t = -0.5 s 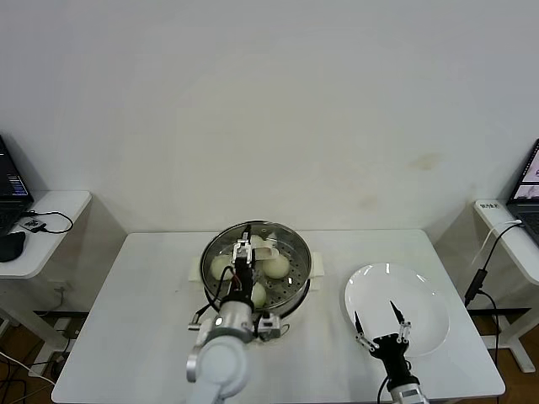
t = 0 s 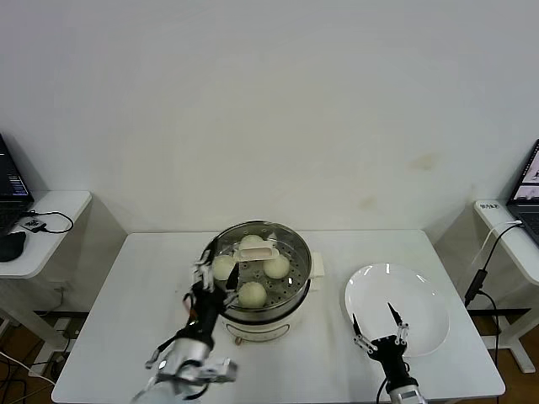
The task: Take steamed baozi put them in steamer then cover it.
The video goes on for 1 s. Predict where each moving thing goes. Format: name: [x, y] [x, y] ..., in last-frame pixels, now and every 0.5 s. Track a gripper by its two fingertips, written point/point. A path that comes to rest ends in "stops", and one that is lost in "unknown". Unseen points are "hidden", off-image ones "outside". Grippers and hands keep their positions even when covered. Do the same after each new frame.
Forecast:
robot's left gripper: [220, 237]/[240, 261] [137, 281]/[179, 291] [108, 332]/[149, 332]
robot's right gripper: [387, 304]/[354, 313] [383, 312]/[350, 323] [383, 326]/[350, 337]

